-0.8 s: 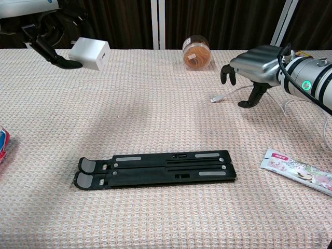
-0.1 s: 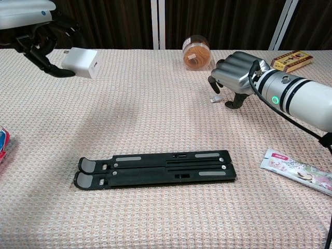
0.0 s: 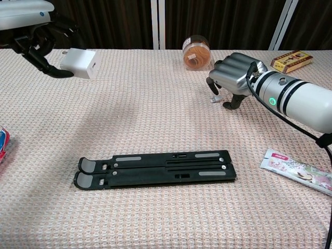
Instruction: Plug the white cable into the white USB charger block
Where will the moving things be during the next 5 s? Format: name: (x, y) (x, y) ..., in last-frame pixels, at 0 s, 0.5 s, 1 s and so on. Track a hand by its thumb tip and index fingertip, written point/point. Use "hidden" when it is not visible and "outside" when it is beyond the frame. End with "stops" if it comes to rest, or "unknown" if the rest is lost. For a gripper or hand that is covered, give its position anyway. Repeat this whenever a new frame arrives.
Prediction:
white USB charger block: (80, 63) (76, 65) (74, 66) (71, 64) (80, 54) (101, 47) (111, 50) (116, 52) (119, 53) (121, 54) (120, 56)
white USB cable: (284, 109) (284, 109) (284, 109) (283, 107) (280, 105) (268, 105) (252, 107) (239, 109) (234, 110) (231, 111) (230, 112)
left robot hand: (72, 74)/(82, 48) (68, 76)/(78, 50) (66, 78)/(75, 52) (63, 75)/(72, 49) (73, 65)/(82, 39) (94, 57)/(101, 33) (105, 59)/(109, 35) (110, 62)/(114, 38) (114, 62)/(117, 38) (115, 64)/(119, 40) (114, 65)/(119, 41)
right robot hand: (224, 105)/(217, 94) (221, 104)/(217, 95) (222, 102)/(219, 95) (220, 95)/(218, 87) (218, 81)/(216, 72) (203, 69)/(202, 61) (179, 63)/(179, 55) (158, 62)/(159, 54) (149, 62)/(151, 54) (144, 62)/(146, 54) (143, 64)/(145, 56)

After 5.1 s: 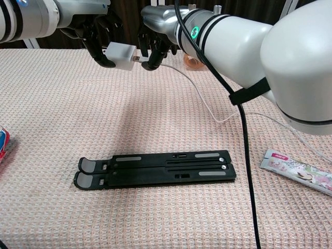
white USB charger block: (120, 56) (122, 58) (122, 60) (121, 62) (119, 64) (119, 63) (119, 64) (120, 67) (121, 69) (119, 70) (123, 85)
white USB cable: (230, 112) (229, 113) (228, 114) (227, 114) (227, 113) (227, 111) (228, 112) (228, 113) (228, 114) (227, 115) (229, 119)
left robot hand: (114, 65)/(119, 42) (115, 68)/(121, 44) (117, 69)/(122, 46) (115, 72)/(123, 48) (116, 74)/(124, 50) (116, 73)/(124, 49) (116, 74)/(124, 50) (116, 78)/(126, 54) (116, 79)/(126, 56) (115, 80)/(125, 57) (119, 87)/(131, 68)
right robot hand: (143, 65)/(145, 56) (141, 68)/(143, 59) (141, 69)/(143, 60) (139, 70)/(141, 61) (137, 72)/(138, 62) (139, 74)/(140, 64) (144, 73)/(145, 63) (143, 72)/(145, 63) (141, 73)/(144, 64) (154, 82)/(143, 44) (203, 75)/(189, 12)

